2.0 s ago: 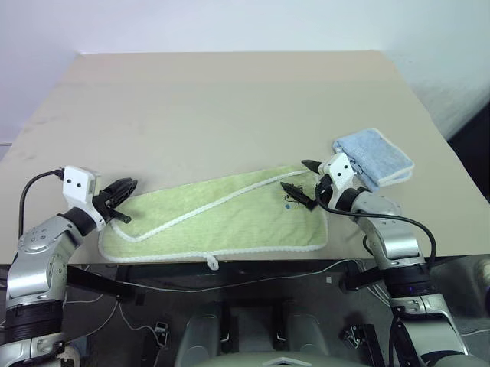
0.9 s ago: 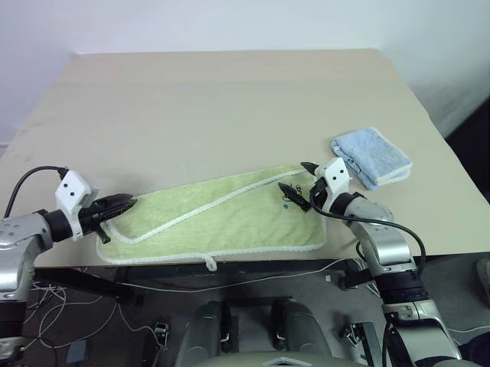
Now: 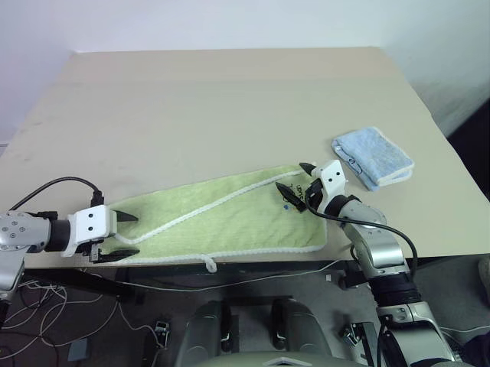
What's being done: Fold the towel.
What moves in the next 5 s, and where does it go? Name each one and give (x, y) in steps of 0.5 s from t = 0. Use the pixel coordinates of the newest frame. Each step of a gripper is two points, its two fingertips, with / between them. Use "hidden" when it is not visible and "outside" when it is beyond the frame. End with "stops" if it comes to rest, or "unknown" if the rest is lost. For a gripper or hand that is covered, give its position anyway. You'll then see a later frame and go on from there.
green towel: (222, 217) (222, 217) (220, 215) (220, 215) (220, 215) (220, 215) (220, 213) (220, 213) (219, 200) (213, 140) (210, 122)
left gripper: (139, 219)/(140, 251) (137, 229)/(139, 236) (131, 218)/(135, 222) (130, 218)/(137, 233) (129, 214)/(136, 226) (131, 216)/(136, 219) (128, 206)/(132, 209) (129, 204)/(134, 208) (122, 174)/(127, 175) (98, 101)/(104, 104) (83, 85)/(90, 88)
right gripper: (299, 164)/(276, 182) (300, 162)/(276, 180) (304, 155)/(280, 177) (303, 152)/(280, 174) (302, 147)/(279, 172) (304, 141)/(282, 167) (310, 148)/(299, 180) (303, 160)/(302, 170) (309, 140)/(309, 146) (322, 80)/(322, 86) (328, 63)/(328, 69)

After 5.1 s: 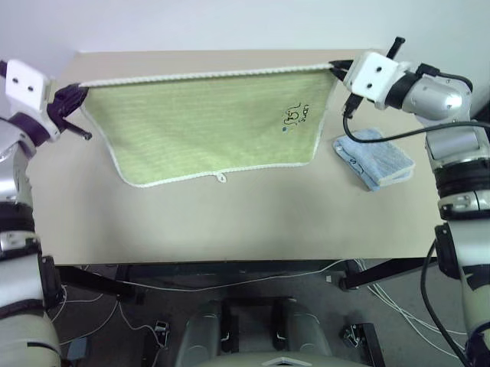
green towel: (210, 122) (212, 76) (225, 180) (220, 182) (223, 174) (223, 174) (223, 174) (223, 174) (223, 174) (223, 174) (244, 171)
left gripper: (81, 85)/(88, 88) (77, 28)/(86, 32) (114, 209)/(119, 213) (108, 180)/(114, 183) (129, 161)/(135, 164) (101, 159)/(122, 167) (93, 162)/(123, 173) (138, 170)/(163, 187) (149, 172)/(173, 189) (159, 174)/(182, 192) (160, 174)/(184, 191)
right gripper: (329, 62)/(329, 69) (341, 29)/(341, 36) (337, 188)/(338, 193) (327, 164)/(327, 169) (312, 138)/(313, 142) (326, 133)/(313, 152) (330, 151)/(314, 163) (314, 179)/(311, 173) (315, 173)/(312, 168) (315, 167)/(314, 163) (322, 160)/(320, 158)

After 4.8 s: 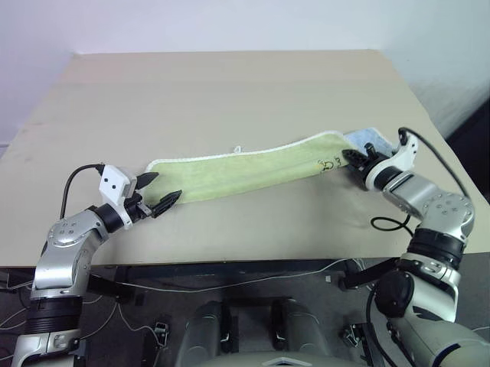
green towel: (248, 170) (238, 172) (231, 174) (229, 174) (229, 174) (238, 174) (243, 174) (236, 173) (204, 166) (202, 163) (212, 165)
left gripper: (159, 174)/(182, 190) (162, 175)/(185, 191) (165, 179)/(188, 195) (153, 194)/(172, 190) (156, 196)/(163, 190) (155, 186)/(160, 180) (162, 179)/(166, 174) (156, 175)/(159, 172) (121, 142)/(124, 139) (153, 125)/(159, 124) (197, 140)/(209, 145)
right gripper: (344, 154)/(342, 151) (289, 168)/(286, 168) (264, 174)/(255, 182) (279, 149)/(267, 157) (269, 160)/(261, 167) (270, 141)/(263, 149) (275, 135)/(267, 142) (277, 138)/(269, 146) stops

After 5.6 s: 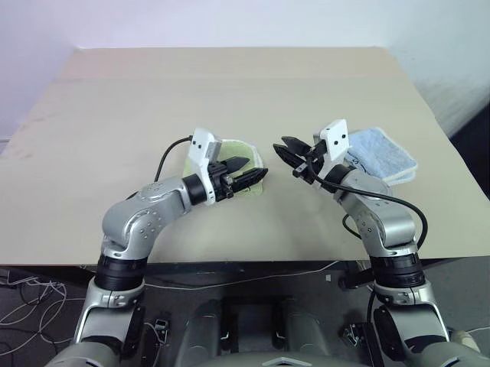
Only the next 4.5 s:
green towel: (224, 167) (225, 167) (225, 168) (224, 170) (227, 169) (229, 167) (161, 133) (93, 98) (54, 130) (46, 162)
left gripper: (250, 159)/(268, 170) (216, 157)/(225, 160) (199, 170)/(204, 170) (192, 178)/(198, 174) (206, 174)/(211, 170) (219, 169)/(223, 167) (149, 131)/(152, 129) (78, 93)/(80, 91) (52, 129)/(56, 124) (60, 169)/(65, 160)
right gripper: (281, 138)/(273, 144) (262, 146)/(257, 150) (253, 162)/(248, 164) (264, 151)/(260, 154) (264, 150)/(261, 153) (265, 148)/(261, 150) (265, 146)/(261, 149) (266, 144)/(262, 148) (262, 145)/(258, 148) (258, 146)/(254, 150)

